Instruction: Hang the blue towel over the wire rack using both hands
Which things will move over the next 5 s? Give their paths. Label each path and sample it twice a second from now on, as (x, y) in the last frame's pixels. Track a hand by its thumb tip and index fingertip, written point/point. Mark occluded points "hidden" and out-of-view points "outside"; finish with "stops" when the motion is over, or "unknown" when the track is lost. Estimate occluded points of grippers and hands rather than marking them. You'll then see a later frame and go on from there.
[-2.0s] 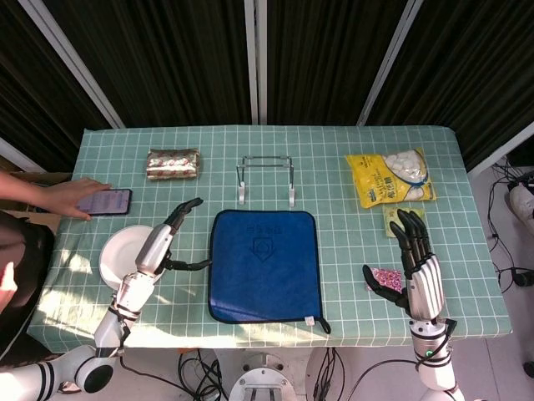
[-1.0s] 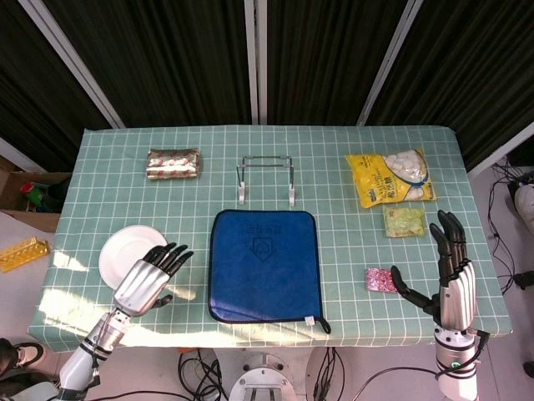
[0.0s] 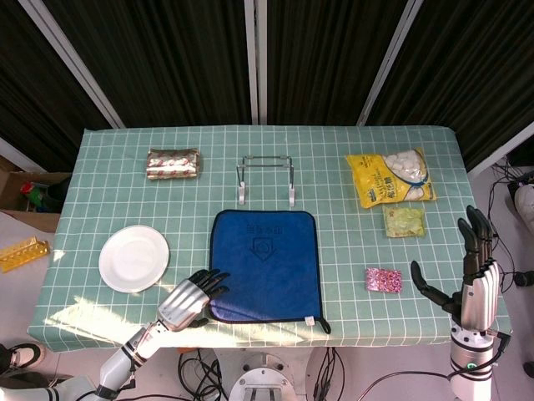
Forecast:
blue towel: (264, 267) (264, 267) (264, 267) (264, 267) (265, 267) (270, 262) (275, 255) (278, 250) stops
left robot hand: (208, 321)/(229, 289) (213, 317)/(230, 292) (215, 313)/(226, 298) (215, 313)/(220, 304) (222, 310)/(226, 302) (240, 289)/(245, 279) (248, 263)/(254, 253) (253, 241)/(257, 233) (250, 237)/(254, 227) stops
right robot hand: (413, 262)/(460, 220) (414, 260)/(459, 218) (413, 260)/(458, 216) (413, 261)/(457, 217) (416, 261)/(461, 217) (406, 273)/(439, 228) (371, 305)/(379, 256) (329, 317)/(334, 263) (319, 308)/(328, 258) (324, 308)/(330, 260) (320, 305)/(323, 258)

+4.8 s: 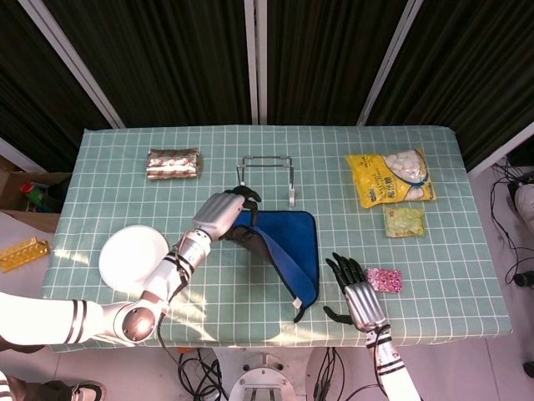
blue towel: (275, 250) (275, 249) (275, 247) (277, 244) (284, 239) (286, 230) (283, 211) (273, 186) (264, 172) (257, 166) (255, 164)
left robot hand: (249, 235)/(253, 226) (248, 234)/(251, 224) (246, 233)/(249, 224) (243, 234)/(246, 225) (233, 235)/(236, 224) (224, 229)/(226, 218) (221, 208)/(223, 197) (210, 168)/(211, 158) (204, 151)/(204, 142) (197, 137)/(197, 128) (196, 132)/(197, 122)
right robot hand: (324, 307)/(326, 260) (314, 302)/(317, 256) (314, 295)/(313, 259) (322, 288)/(320, 265) (341, 268)/(340, 251) (351, 228)/(349, 215) (346, 191)/(344, 180) (333, 172)/(332, 161) (318, 148)/(318, 134) (311, 140)/(312, 126) (308, 140)/(310, 124)

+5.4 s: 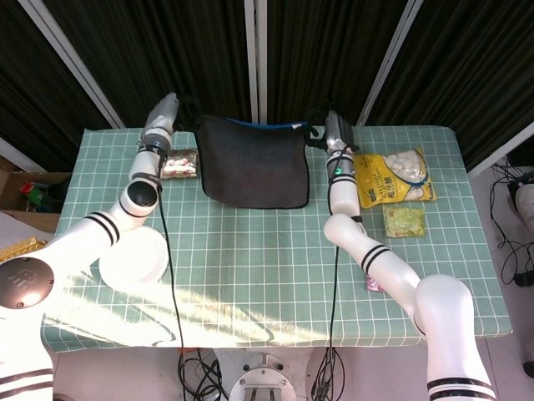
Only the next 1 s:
blue towel: (254, 164) (255, 184) (255, 184)
left robot hand: (196, 129)/(199, 119) (197, 127)/(179, 84) (208, 126)/(187, 87)
right robot hand: (306, 140)/(308, 124) (292, 137)/(318, 92) (299, 148)/(322, 99)

